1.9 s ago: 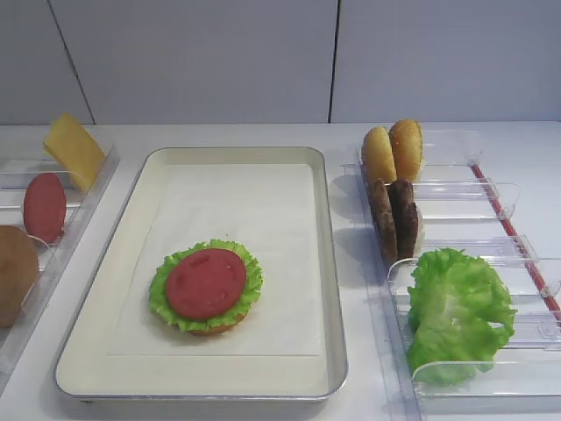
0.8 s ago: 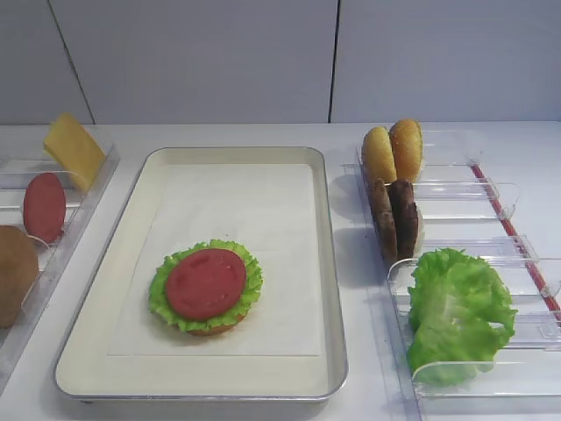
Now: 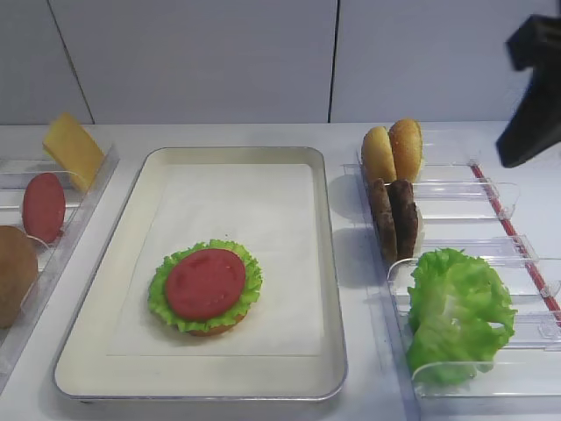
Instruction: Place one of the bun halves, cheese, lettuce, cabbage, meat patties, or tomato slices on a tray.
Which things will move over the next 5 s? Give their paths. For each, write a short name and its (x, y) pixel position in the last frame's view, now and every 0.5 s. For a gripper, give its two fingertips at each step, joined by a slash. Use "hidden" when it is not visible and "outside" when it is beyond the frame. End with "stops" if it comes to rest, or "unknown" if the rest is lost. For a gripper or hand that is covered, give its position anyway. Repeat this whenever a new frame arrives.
brown meat patty: (384, 221) (384, 221) (384, 221) (384, 221) (384, 221) (385, 221) (387, 216) (370, 196) (267, 166) (148, 157) (184, 215)
robot's right gripper: (511, 153)/outside (379, 164)/(427, 164) (348, 175)/(391, 176) (351, 187)/(393, 186) (351, 205)/(392, 203) (361, 216)/(389, 214) (374, 212)/(389, 210) (365, 193)/(380, 193) (262, 166)/(276, 169) (161, 140)/(174, 149) (198, 201)/(207, 212)

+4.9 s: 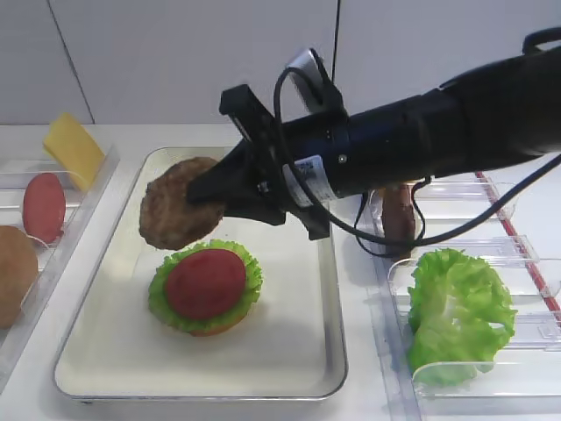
brown meat patty: (181, 203) (192, 252) (197, 271) (200, 276) (201, 276) stops
robot's right gripper: (192, 189)/(202, 199) (202, 242)/(211, 252) (206, 262)/(214, 272) (202, 259)/(217, 277) (214, 248)/(233, 273) (226, 248)/(244, 274) (247, 240)/(266, 265) (250, 198)/(274, 221) (384, 182)/(418, 186) (504, 151)/(545, 146) outside

